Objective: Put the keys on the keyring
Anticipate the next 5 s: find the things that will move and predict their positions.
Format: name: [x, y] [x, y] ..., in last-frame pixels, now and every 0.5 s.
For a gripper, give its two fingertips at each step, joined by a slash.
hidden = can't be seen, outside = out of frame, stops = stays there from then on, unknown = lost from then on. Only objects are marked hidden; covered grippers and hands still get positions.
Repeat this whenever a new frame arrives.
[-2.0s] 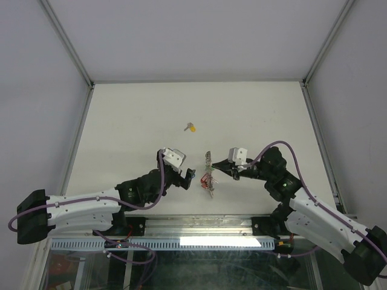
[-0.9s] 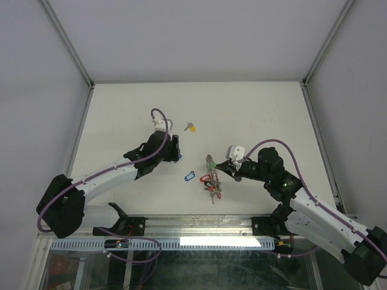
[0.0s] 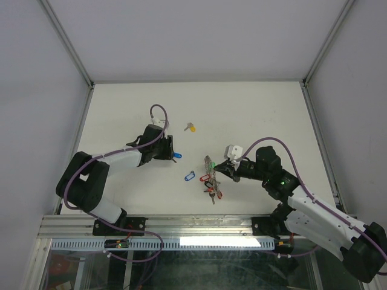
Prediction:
large metal keyring with tagged keys: [211, 178] [210, 179] [210, 179] [210, 179] [211, 180] [211, 181] [209, 182] [207, 182] stops
key with blue tag: [175, 156] [175, 156] [175, 156] [177, 155] [193, 162] [195, 164] [199, 173] stops
robot's left gripper: [166, 154]/[173, 155] [168, 154]/[173, 154] [170, 154]/[171, 154] [172, 151]/[173, 151] [191, 156]/[191, 156] [196, 160]/[196, 161] [200, 172]/[200, 173] stops
robot's right gripper: [214, 168]/[214, 168] [213, 168]/[213, 168] [213, 169]/[213, 169] [213, 169]/[213, 169] [215, 171]/[215, 171] [212, 175]/[212, 175] [209, 175]/[209, 175] [210, 172]/[210, 172] [208, 175]/[208, 175] [206, 173]/[206, 173] [206, 171]/[206, 171]

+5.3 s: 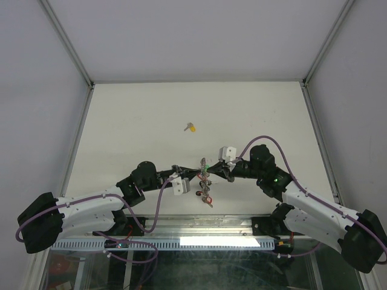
key with blue tag: [199, 173] [199, 172] [198, 172] [198, 172] [198, 172] [198, 173] [195, 180] [194, 185] stops
robot's left gripper: [201, 170]/[201, 171] [201, 170]/[201, 171] [201, 169]/[201, 169] [200, 167]/[200, 168] [200, 168]/[200, 169] [197, 166]/[198, 168] [188, 162]/[193, 170] [201, 169]/[202, 177] [204, 171]/[206, 177] stops

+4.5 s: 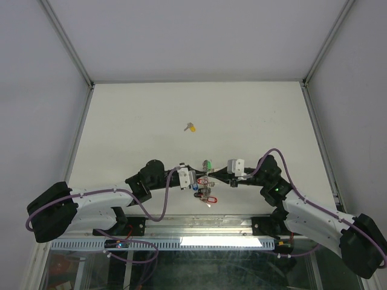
large metal keyring with tagged keys: [206, 183] [206, 183] [206, 182] [207, 182] [207, 182] [206, 182] [207, 182] [211, 181] [216, 180] [219, 180] [220, 181]
robot's left gripper: [207, 173]/[207, 174] [206, 173]/[206, 174] [207, 171]/[207, 172] [208, 170]/[208, 171] [208, 170]/[208, 171] [209, 170]/[209, 170] [205, 165]/[207, 172] [186, 164]/[192, 169] [189, 165]/[197, 169] [189, 172]/[191, 184] [190, 171]/[189, 179]
robot's right gripper: [208, 175]/[208, 175] [209, 176]/[209, 173] [210, 175]/[210, 172] [210, 173]/[211, 169] [210, 172]/[210, 169] [209, 172]/[209, 170] [210, 171]/[210, 171] [216, 170]/[216, 170] [220, 169]/[220, 169] [224, 170]/[224, 170] [225, 172]/[225, 172]

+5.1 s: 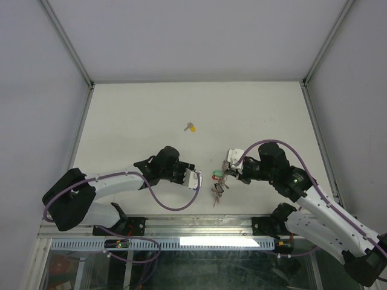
large metal keyring with tagged keys: [220, 182] [221, 182] [220, 182] [220, 182] [220, 182] [219, 183] [217, 185] [213, 184] [209, 181] [207, 179] [207, 178]
key with blue tag: [193, 184] hidden [193, 184] hidden hidden [196, 177] [199, 176] [201, 172] [200, 168] [203, 167] [204, 167]
robot's left gripper: [191, 169]/[190, 177] [193, 175]/[192, 183] [195, 177]/[193, 182] [194, 179]/[194, 180] [195, 169]/[195, 170] [198, 178]/[198, 178] [200, 176]/[200, 176] [200, 165]/[200, 166] [201, 164]/[201, 164] [203, 164]/[203, 164] [204, 164]/[204, 165]
robot's right gripper: [225, 172]/[225, 172] [225, 172]/[225, 172] [225, 173]/[225, 173] [225, 173]/[225, 173] [225, 173]/[225, 173] [225, 172]/[225, 172] [220, 177]/[220, 177] [212, 175]/[212, 175] [210, 171]/[210, 171] [208, 168]/[208, 168] [207, 167]/[207, 167]

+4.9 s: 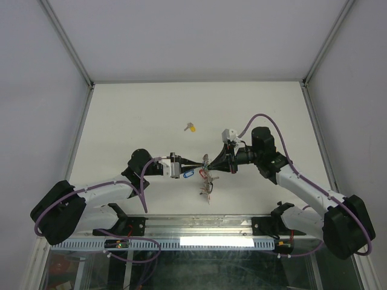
large metal keyring with tagged keys: [207, 178] [206, 178] [206, 178] [207, 178] [207, 177] [208, 176] [211, 174] [214, 172] stops
robot's left gripper: [204, 164]/[204, 165] [205, 165]/[205, 166] [205, 164]/[205, 165] [205, 165]/[205, 165] [205, 165]/[205, 166] [206, 163]/[206, 165] [196, 143]/[201, 158] [183, 126]/[194, 154] [198, 129]/[202, 159] [205, 133]/[207, 163] [204, 130]/[206, 160]
robot's right gripper: [207, 167]/[207, 167] [207, 167]/[207, 167] [207, 167]/[207, 167] [208, 167]/[208, 167] [208, 166]/[208, 166] [209, 164]/[209, 164] [212, 159]/[212, 159] [217, 161]/[217, 161] [220, 159]/[220, 159] stops

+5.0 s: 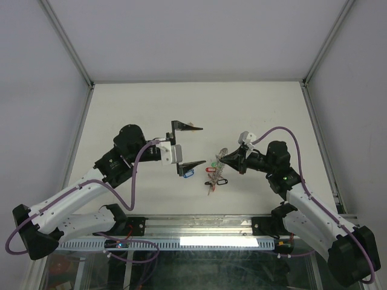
robot's left gripper: [204, 130]/[206, 160] [201, 128]/[205, 160] [199, 137]/[205, 165] [208, 153]/[210, 162] [210, 151]/[212, 163] [213, 156]/[214, 164] [214, 158]/[214, 162] stops

